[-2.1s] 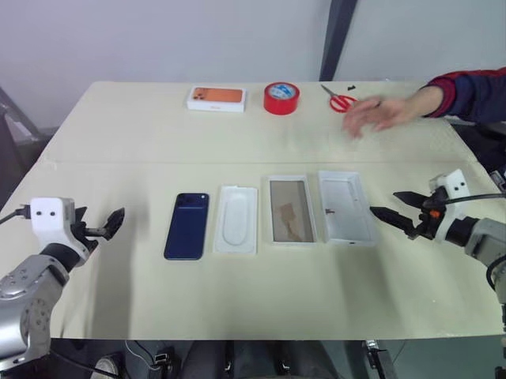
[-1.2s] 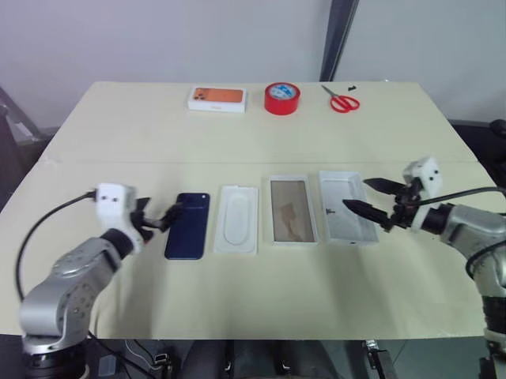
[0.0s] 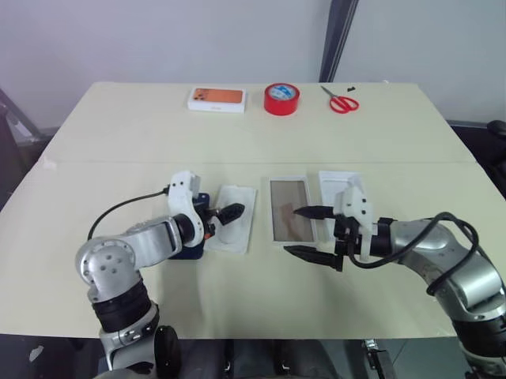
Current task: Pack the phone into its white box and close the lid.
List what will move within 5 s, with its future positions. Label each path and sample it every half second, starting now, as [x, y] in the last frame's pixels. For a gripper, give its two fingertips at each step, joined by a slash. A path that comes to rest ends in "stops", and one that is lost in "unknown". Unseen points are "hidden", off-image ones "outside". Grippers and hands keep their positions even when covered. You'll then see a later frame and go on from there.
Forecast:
white insert tray: [232, 219] [231, 220] [230, 213] [230, 214] [227, 213] [230, 218] [230, 218] [231, 218] [236, 217] [236, 207] [229, 192]
left gripper: [244, 206]/[229, 217] [240, 208]/[229, 219] [244, 212]/[234, 220] [245, 211]/[234, 219] [242, 211]/[232, 219] [241, 207]/[228, 217] [236, 202]/[221, 213] [237, 211]/[224, 221] [231, 217]/[224, 223] [222, 211]/[220, 215] [215, 196]/[213, 200]
right gripper: [283, 247]/[293, 211] [281, 246]/[291, 210] [279, 246]/[290, 210] [278, 247]/[289, 210] [277, 247]/[288, 211] [277, 247]/[287, 211] [277, 248]/[286, 211] [277, 249]/[286, 211] [277, 248]/[286, 211] [279, 248]/[286, 221] [283, 249]/[287, 237]

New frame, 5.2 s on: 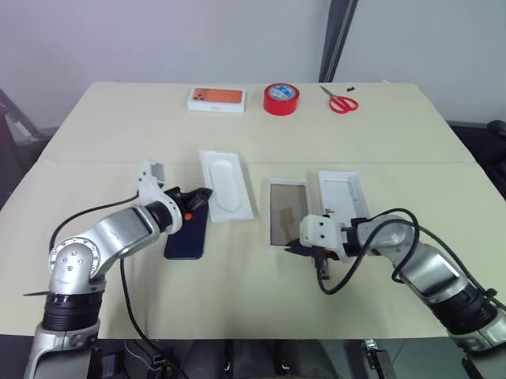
white insert tray: [226, 186] [236, 188] [257, 199] [258, 214] stops
white box base with brown interior: [290, 214] [272, 215] [259, 214] stops
left gripper: [213, 190]/[210, 194] [221, 191]/[219, 195] [241, 201]/[239, 205] [253, 204]/[250, 208] [234, 220]/[223, 214] [214, 236]/[197, 220] [200, 241]/[178, 220] [194, 229]/[169, 212] [178, 219]/[172, 226] [195, 223]/[176, 231] [192, 222]/[182, 230]
right gripper: [285, 249]/[287, 244] [279, 249]/[280, 234] [282, 245]/[284, 220] [278, 236]/[281, 211] [272, 225]/[273, 207] [265, 214]/[266, 204] [260, 213]/[260, 208] [255, 223]/[255, 220] [209, 229]/[210, 223] [199, 235]/[200, 229] [198, 236]/[199, 230]

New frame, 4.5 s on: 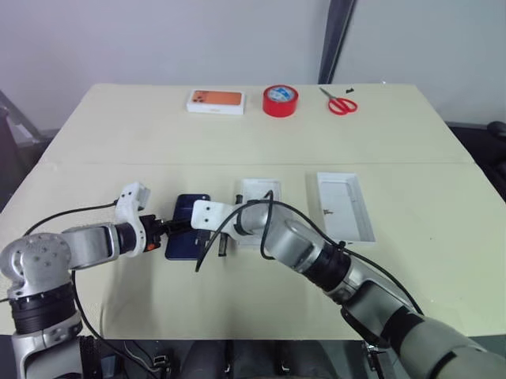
dark blue phone: [187, 226] [185, 223] [189, 218] [192, 213] [234, 205] [259, 210] [260, 212] [259, 213] [272, 219] [293, 228] [291, 228]
white box base with brown interior: [260, 214] [260, 214] [260, 214] [260, 214] [260, 214] [260, 214] [260, 214] [260, 214] [272, 220] [293, 230] [291, 229]
left gripper: [195, 223]/[176, 231] [192, 222]/[182, 230] [190, 217]/[183, 223] [188, 212]/[185, 217] [233, 201]/[230, 206] [265, 202]/[253, 210] [247, 196]/[236, 205] [235, 206]/[231, 207] [249, 221]/[246, 218] [270, 233]/[266, 230] [253, 221]/[250, 215]
right gripper: [199, 235]/[200, 229] [198, 236]/[199, 230] [215, 219]/[216, 214] [232, 202]/[233, 198] [268, 195]/[269, 191] [287, 194]/[289, 191] [290, 198]/[292, 194] [287, 212]/[288, 208] [294, 228]/[295, 223] [312, 241]/[313, 235] [315, 218]/[329, 210]

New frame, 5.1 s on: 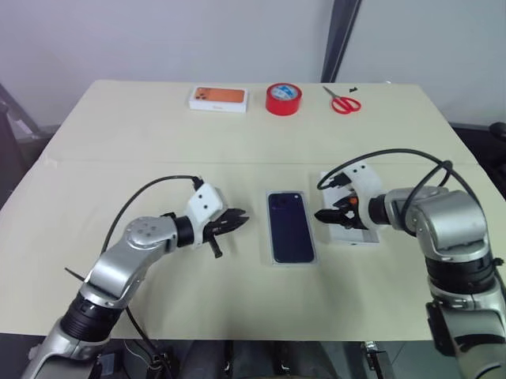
white box lid with blue phone picture: [349, 208] [340, 201] [282, 169] [244, 190] [259, 217] [269, 218] [266, 220] [283, 219] [291, 223] [294, 225] [295, 226]
left gripper: [249, 218]/[245, 211] [250, 226]/[247, 219] [213, 182]/[208, 178] [210, 177]/[204, 173] [253, 198]/[249, 194] [264, 193]/[259, 188] [240, 220]/[237, 216] [258, 226]/[255, 221] [266, 228]/[262, 223] [269, 231]/[265, 226] [277, 211]/[273, 206]
right gripper: [315, 215]/[332, 205] [321, 217]/[323, 211] [272, 178]/[277, 178] [242, 185]/[248, 191] [268, 190]/[273, 197] [311, 195]/[317, 189] [298, 212]/[300, 207] [305, 216]/[307, 211] [312, 225]/[313, 219] [316, 229]/[317, 224] [310, 240]/[312, 235]

